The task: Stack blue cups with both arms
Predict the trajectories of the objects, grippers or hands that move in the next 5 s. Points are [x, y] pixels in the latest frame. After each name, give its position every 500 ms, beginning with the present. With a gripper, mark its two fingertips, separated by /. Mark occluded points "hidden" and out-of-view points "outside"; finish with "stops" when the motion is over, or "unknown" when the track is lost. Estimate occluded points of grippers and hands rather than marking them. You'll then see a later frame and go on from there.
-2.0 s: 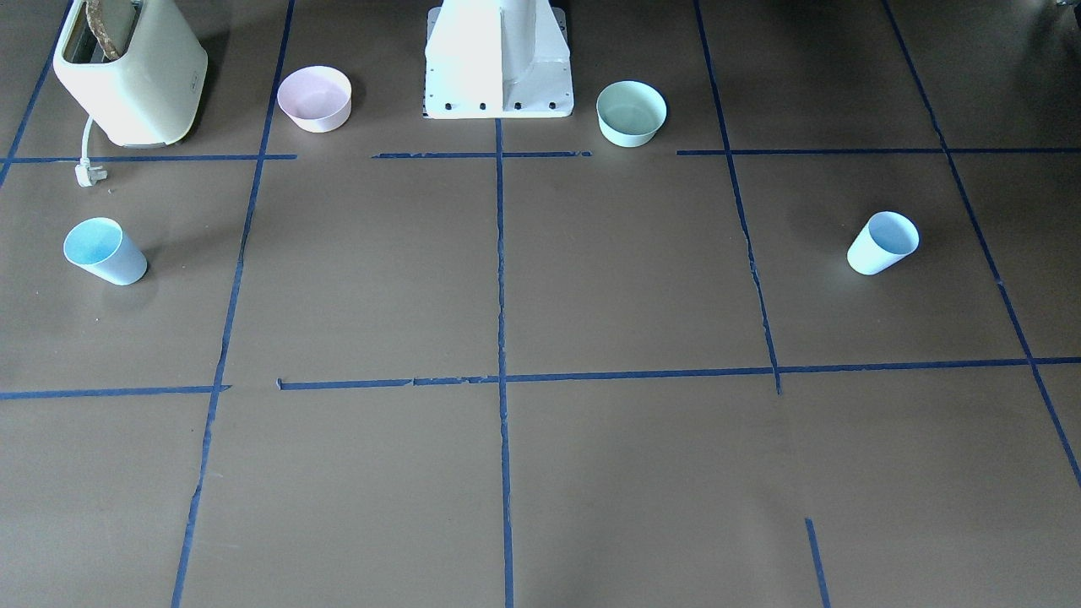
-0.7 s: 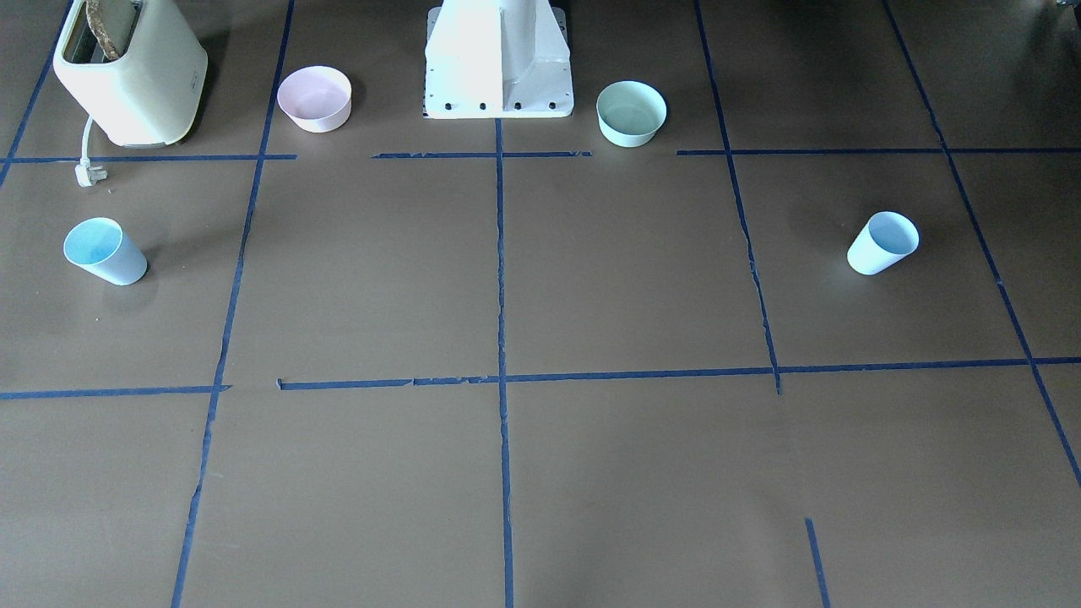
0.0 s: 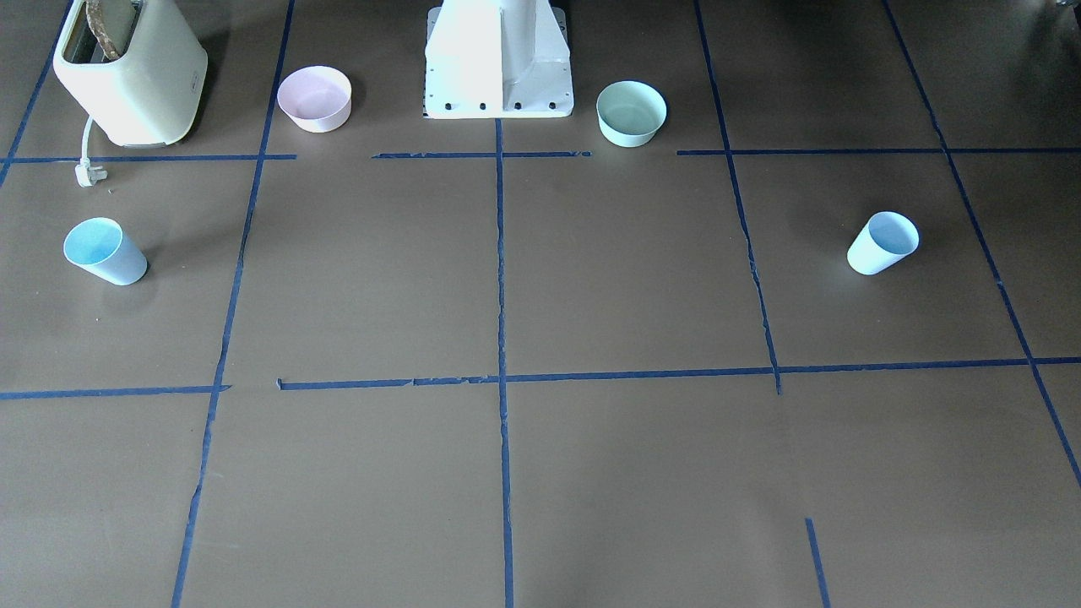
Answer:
light blue cup: [882, 243] [882, 243] [882, 243] [882, 243] [879, 244] [875, 246] [870, 247] [774, 251] [625, 255] [570, 254] [515, 253]
robot's left gripper: outside outside [1051, 215]/[997, 213] [972, 216]/[921, 217] [942, 218]/[892, 219] [935, 230]/[886, 230] [921, 237]/[890, 238] [820, 260]/[818, 260] [600, 247]/[599, 247] [537, 247]/[535, 247] [528, 249]/[526, 249]

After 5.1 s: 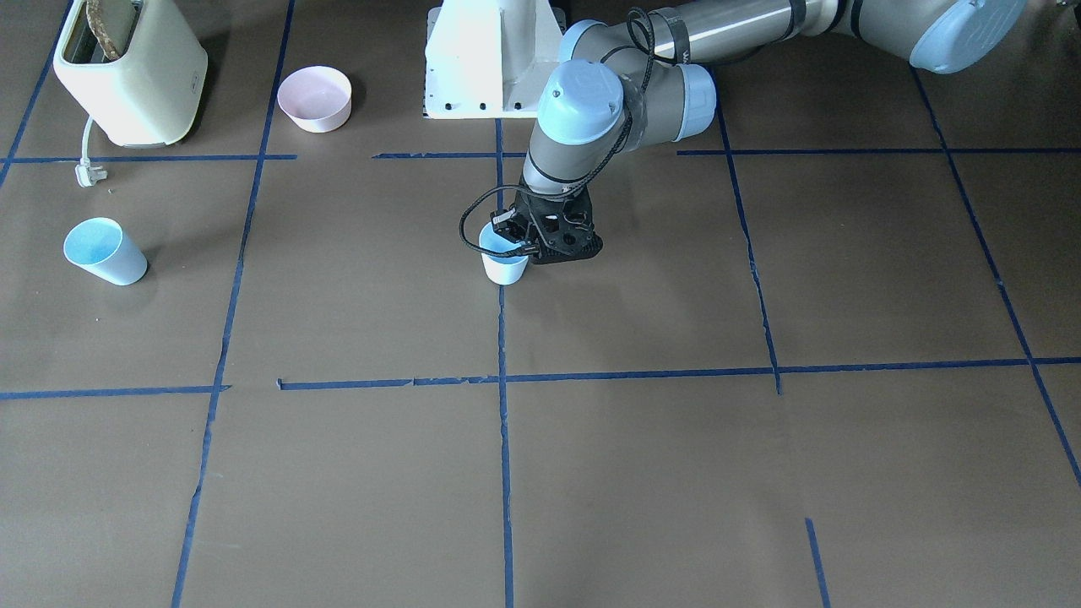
light blue cup: [105, 252] [105, 252] [105, 252] [105, 252] [105, 252] [105, 252] [115, 249] [126, 246] [143, 243] [257, 240] [371, 237]
robot's left gripper: [527, 249]/[525, 249] [529, 249]/[516, 251] [555, 241]/[500, 245] [597, 241]/[537, 244] [602, 242]/[542, 245] [600, 236]/[539, 238] [597, 232]/[536, 232] [596, 230]/[536, 232] [605, 232]/[544, 234] [631, 237]/[571, 240] [635, 239]/[576, 243]
robot's right gripper: outside outside outside [56, 244]/outside [82, 248]/[20, 248] [88, 250]/[28, 248] [97, 250]/[38, 248] [96, 251]/[53, 249] [124, 245]/[122, 245] [307, 236]/[305, 237] [421, 228]/[419, 228]

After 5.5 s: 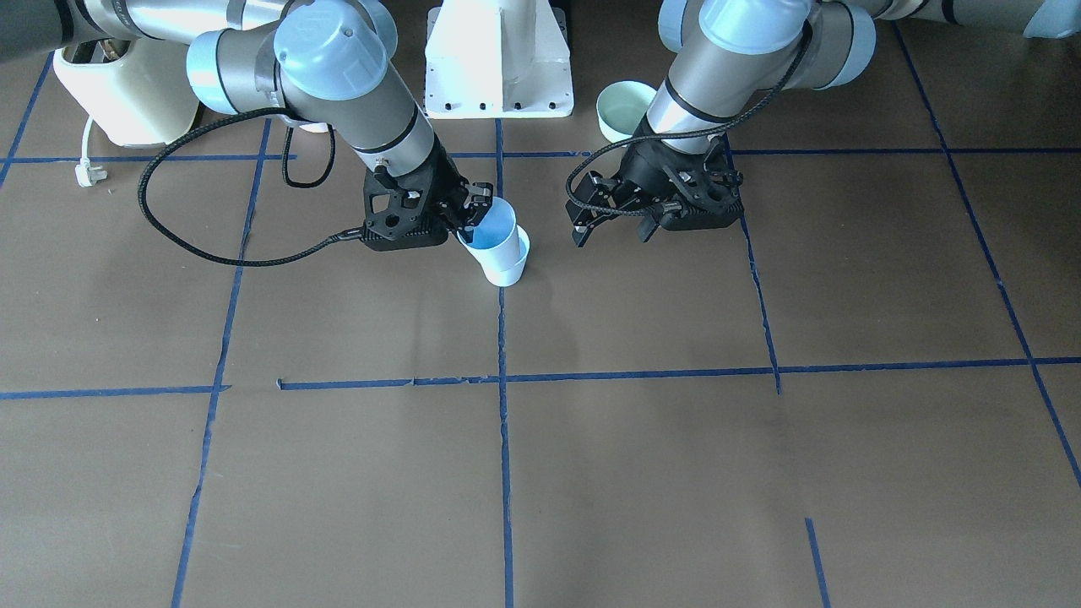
robot's left gripper: [636, 239]/[577, 243] [636, 239]/[577, 243] [636, 239]/[577, 243] [635, 239]/[576, 243] [634, 238]/[575, 242] [652, 244]/[593, 246] [774, 259]/[712, 255] [967, 264]/[899, 251] outside/[1073, 257] outside outside
robot's right gripper: [468, 238]/[466, 238] [472, 232]/[470, 232] [475, 229]/[473, 229] [472, 228]/[471, 228] [483, 225]/[460, 227] [457, 203]/[395, 207] [312, 230]/[245, 236] [157, 253]/[81, 263] [3, 263]/outside outside outside

